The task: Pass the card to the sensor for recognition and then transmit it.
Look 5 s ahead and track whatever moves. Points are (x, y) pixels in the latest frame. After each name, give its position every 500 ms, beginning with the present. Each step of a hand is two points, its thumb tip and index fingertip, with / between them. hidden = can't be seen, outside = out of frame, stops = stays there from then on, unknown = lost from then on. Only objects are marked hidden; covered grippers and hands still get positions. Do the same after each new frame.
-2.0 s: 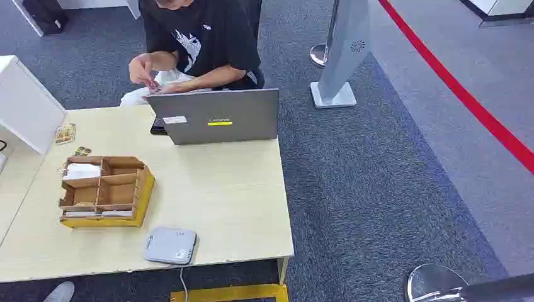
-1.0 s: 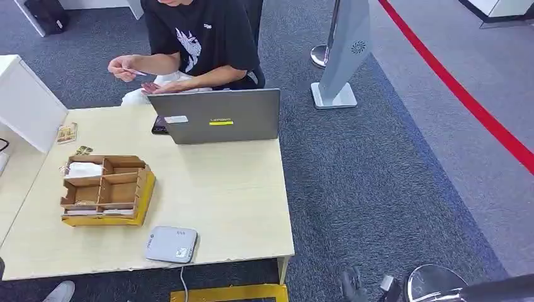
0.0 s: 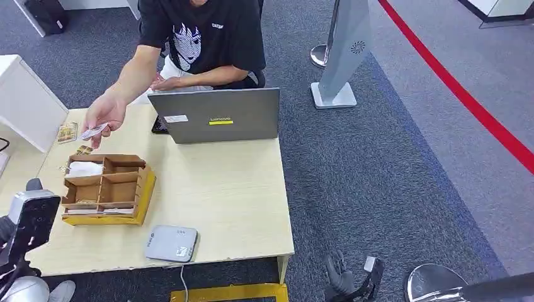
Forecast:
white card: (95, 131) (82, 143) (93, 138) (73, 164) hidden hidden hidden (108, 174) (144, 214) (157, 241) (151, 227)
left robot hand: (35, 179)/(17, 199) (35, 179)/(17, 199) (76, 164)/(58, 111) (73, 170)/(63, 119) (71, 167)/(64, 129) (69, 163)/(65, 138) (72, 161)/(70, 145) (109, 181)/(111, 167) (142, 223)/(145, 209) (158, 248)/(161, 235) (153, 233)/(156, 220)
right robot hand: (349, 272)/(340, 251) (349, 271)/(340, 250) (341, 260)/(330, 239) (342, 260)/(331, 239) (342, 261)/(332, 240) (343, 261)/(333, 240) (344, 262)/(335, 241) (352, 266)/(343, 245) (359, 269)/(350, 248) stops
human hand on the left: (90, 128)/(84, 137) (78, 138)/(70, 145) (82, 138)/(71, 144) (71, 154)/(65, 154) (71, 139)/(64, 138) (72, 123)/(63, 123) (89, 106)/(82, 104) (110, 113)/(100, 113) (114, 113)/(104, 113) (117, 114)/(106, 114) (120, 114)/(109, 114)
human hand on the right: (159, 78)/(151, 85) (159, 75)/(150, 77) (152, 78)/(143, 77) (153, 78)/(143, 80) (154, 80)/(145, 83) (155, 82)/(147, 86) (161, 80)/(152, 88) (164, 78)/(157, 88) stops

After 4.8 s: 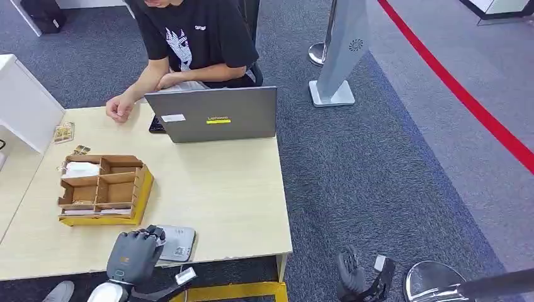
white card: (158, 239) (140, 209) (107, 165) (80, 131) (81, 131) (109, 111) (134, 123) stops
left robot hand: (159, 246)/(162, 233) (144, 214)/(146, 202) (112, 171)/(112, 157) (84, 138)/(83, 123) (77, 148)/(74, 124) (77, 160)/(67, 108) (84, 173)/(78, 122) (110, 215)/(115, 168) (110, 235)/(114, 188) (90, 239)/(86, 191) (88, 238)/(82, 190)
right robot hand: (361, 268)/(352, 247) (359, 267)/(350, 246) (350, 262)/(341, 241) (344, 258)/(334, 237) (344, 258)/(333, 236) (346, 259)/(335, 238) (349, 260)/(339, 239) (359, 266)/(350, 246) stops
human hand on the left: (119, 114)/(108, 114) (121, 113)/(109, 114) (101, 115)/(92, 121) (82, 119)/(78, 129) (76, 123)/(78, 134) (102, 107)/(93, 112) (125, 124)/(115, 131) (94, 152)/(78, 155) (106, 137)/(95, 140) (137, 111)/(133, 119) (146, 113)/(142, 119)
human hand on the right: (164, 78)/(158, 88) (165, 78)/(159, 88) (162, 76)/(153, 79) (159, 73)/(150, 72) (160, 74)/(151, 73) (161, 76)/(152, 81) (162, 78)/(153, 85) (158, 77)/(146, 76) (161, 78)/(152, 79) (167, 81)/(160, 89) (168, 81)/(162, 89)

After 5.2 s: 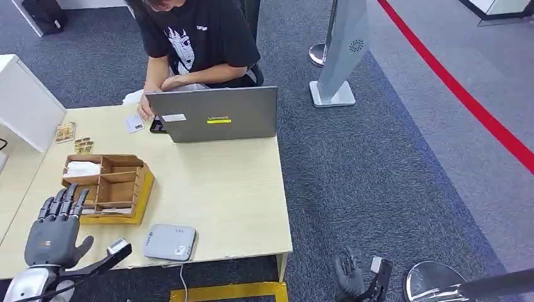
left robot hand: (91, 237)/(86, 189) (101, 231)/(97, 184) (97, 232)/(92, 184) (95, 232)/(91, 186) (94, 227)/(92, 196) (91, 221)/(92, 208) (89, 221)/(90, 209) (90, 222)/(89, 200) (91, 227)/(87, 189) (89, 239)/(84, 194) (80, 245)/(73, 197)
right robot hand: (358, 269)/(348, 248) (355, 267)/(344, 245) (353, 266)/(343, 244) (353, 266)/(342, 244) (350, 266)/(340, 244) (348, 265)/(338, 244) (348, 266)/(338, 244) (349, 266)/(339, 244) (350, 267)/(340, 246) (352, 271)/(342, 249) (354, 273)/(343, 251)

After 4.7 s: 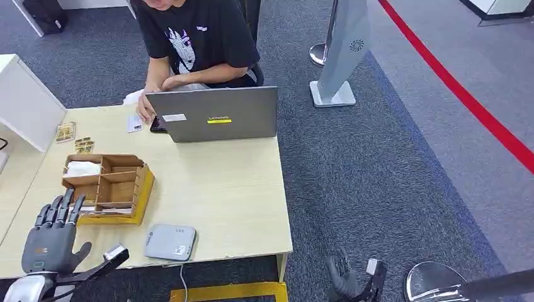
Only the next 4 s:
card in clear sleeve: (78, 214) (74, 216) (70, 218) (66, 219) (66, 219) (67, 219) (63, 221) (56, 218) (44, 207)
left robot hand: (88, 244)/(83, 195) (75, 246)/(67, 197) (62, 248)/(51, 200) (48, 250)/(35, 202) (56, 239)/(43, 191) (59, 234)/(52, 197) (57, 231)/(56, 209) (50, 224)/(53, 212) (36, 212)/(41, 199)

